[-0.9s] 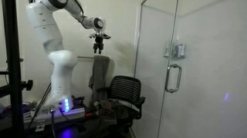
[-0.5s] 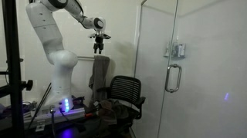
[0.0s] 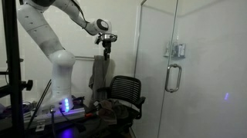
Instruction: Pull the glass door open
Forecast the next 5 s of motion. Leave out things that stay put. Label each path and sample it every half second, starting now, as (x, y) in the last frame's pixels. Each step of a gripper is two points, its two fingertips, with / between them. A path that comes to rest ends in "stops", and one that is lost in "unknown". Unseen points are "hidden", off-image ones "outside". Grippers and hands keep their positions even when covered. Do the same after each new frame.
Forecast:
gripper: (109, 58)/(106, 60) (107, 62)/(105, 63) (112, 62)/(111, 66) (118, 67)/(118, 72) (118, 67)/(119, 72) (126, 66)/(129, 70) (137, 74)/(138, 73) (138, 76)/(139, 75) (148, 76)/(145, 76) (158, 73)/(156, 75) (156, 73)/(152, 73)

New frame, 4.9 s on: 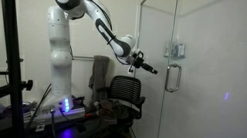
glass door with metal handle: (208, 71) (208, 71) (208, 71) (208, 71) (208, 71) (208, 71) (208, 71) (207, 71) (207, 71) (205, 71) (201, 71)
gripper: (156, 74)/(153, 73) (156, 70)/(152, 68) (159, 77)/(155, 77) (161, 80)/(157, 79) (167, 82)/(164, 80) (167, 82)/(164, 81) (171, 81)/(169, 79) (171, 83)/(169, 82) (170, 83)/(169, 83) (167, 83)/(166, 83) (158, 84)/(157, 84)

